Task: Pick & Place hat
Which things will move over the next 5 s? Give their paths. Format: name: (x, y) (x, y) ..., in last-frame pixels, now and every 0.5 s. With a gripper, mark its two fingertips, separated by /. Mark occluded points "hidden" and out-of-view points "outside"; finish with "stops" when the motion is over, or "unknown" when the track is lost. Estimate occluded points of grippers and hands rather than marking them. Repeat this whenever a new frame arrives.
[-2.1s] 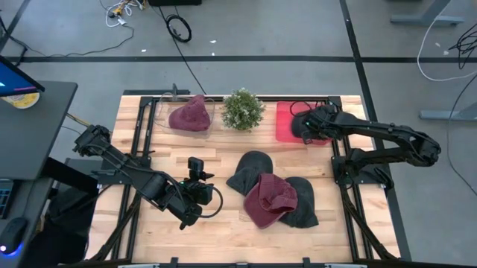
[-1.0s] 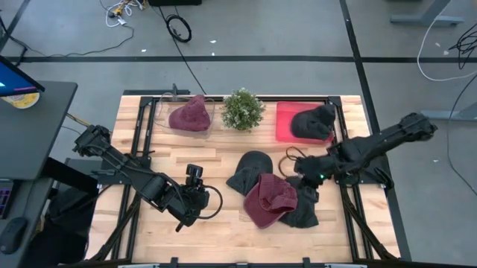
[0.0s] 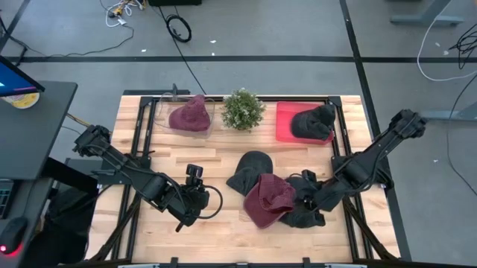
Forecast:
maroon cap: (270, 200) (270, 200) (270, 200) (275, 198) (261, 182) (261, 184) (259, 193) (252, 206) (247, 211) (243, 212) (241, 211)
robot's left gripper: (207, 186)/(205, 195) (207, 186)/(205, 195) (207, 186)/(205, 195) (206, 187)/(204, 196) (209, 186)/(207, 194) (217, 173)/(216, 181) (236, 165)/(235, 182) (244, 179)/(236, 200) (248, 185)/(239, 206) (246, 194)/(236, 212) (243, 200)/(240, 205)
robot's right gripper: (294, 206)/(293, 203) (300, 213)/(297, 198) (294, 214)/(289, 203) (288, 197)/(288, 196) (275, 170)/(275, 170) (272, 182)/(272, 182) (271, 191)/(271, 191) (264, 201)/(264, 201) (259, 204)/(259, 204) (252, 202)/(252, 202) (252, 201)/(252, 201)

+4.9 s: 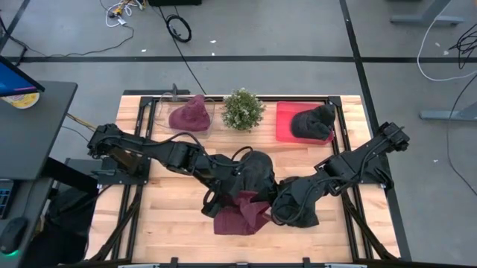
maroon cap: (242, 212) (237, 207) (226, 183) (213, 128) (189, 103) (174, 102) (178, 108) (185, 111) (188, 111) (190, 113) (193, 115)
robot's left gripper: (244, 198)/(239, 208) (236, 195)/(236, 195) (224, 179)/(224, 179) (205, 125)/(205, 125) (179, 87)/(179, 87) (166, 87)/(166, 87) (167, 97)/(167, 97) (177, 101)/(178, 101) (183, 100)/(183, 100) (190, 108)/(190, 108) (191, 109)/(193, 109)
robot's right gripper: (251, 201)/(251, 201) (253, 196)/(252, 192) (254, 168)/(254, 163) (255, 160)/(256, 156) stops

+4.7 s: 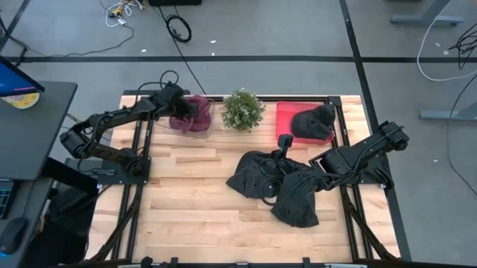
black cap: (296, 203) (296, 203) (296, 203) (296, 203) (296, 203) (295, 203) (294, 202) (294, 198) (289, 193) (269, 198) (247, 219)
robot's left gripper: (191, 110)/(192, 110) (194, 110)/(197, 111) (197, 105)/(203, 108) (190, 99)/(197, 103) (184, 109)/(189, 116) (187, 120)/(193, 129) (188, 121)/(193, 131) (188, 121)/(193, 131) (189, 122)/(193, 133) (198, 139)/(195, 155) (212, 173)/(206, 188)
robot's right gripper: (255, 158)/(256, 154) (255, 158)/(256, 154) (254, 154)/(256, 150) (262, 154)/(263, 150) (282, 174)/(283, 167) (305, 200)/(310, 183) (301, 202)/(306, 190) (303, 194)/(304, 193) (304, 180)/(304, 180) (280, 186)/(280, 186) (251, 203)/(251, 203)

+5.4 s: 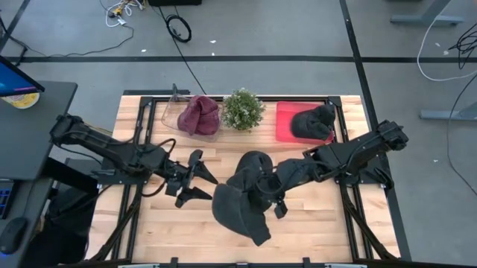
black cap: (241, 213) (240, 212) (239, 209) (241, 202) (245, 196) (243, 172) (239, 164) stops
robot's left gripper: (218, 185)/(212, 199) (217, 185)/(213, 200) (220, 180)/(216, 194) (220, 188)/(220, 188) (223, 185)/(223, 185) (218, 172)/(219, 172) (216, 167)/(216, 167) stops
robot's right gripper: (245, 194)/(245, 194) (241, 192)/(241, 192) (240, 190)/(240, 190) (238, 184)/(238, 183) (251, 168)/(252, 151) (279, 147)/(287, 136) (278, 153)/(284, 144) (269, 155)/(273, 148) (292, 155)/(293, 154) (278, 167)/(277, 162) (259, 170)/(259, 166)

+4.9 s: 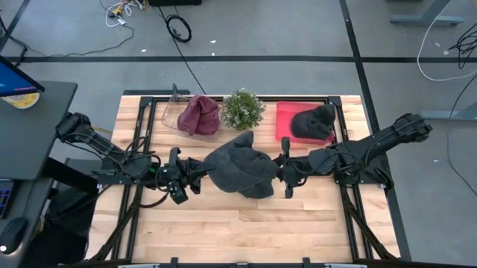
black cap: (239, 164) (238, 165) (236, 167) (238, 167) (243, 165) (251, 155) (270, 136) (285, 128) (295, 122) (298, 119) (301, 116)
robot's right gripper: (259, 169)/(259, 166) (261, 175)/(259, 159) (257, 172)/(258, 153) (247, 168)/(249, 151) (254, 145)/(254, 144) (259, 133)/(259, 133) (270, 118)/(270, 118) (285, 109)/(285, 109) (294, 107)/(294, 107) (302, 102)/(302, 102) (306, 99)/(306, 99)

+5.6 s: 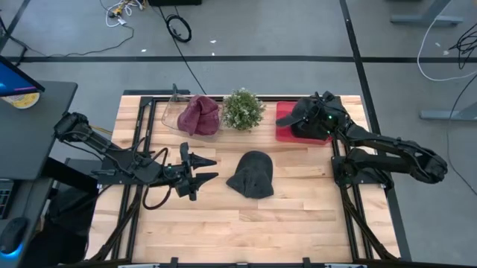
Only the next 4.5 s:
robot's right gripper: (302, 100)/(302, 100) (302, 100)/(302, 100) (305, 108)/(305, 108) (308, 101)/(308, 101) (311, 99)/(311, 99) (313, 108)/(313, 108) (311, 116)/(311, 116) (316, 114)/(316, 114) (307, 118)/(310, 115) (306, 119)/(312, 111)

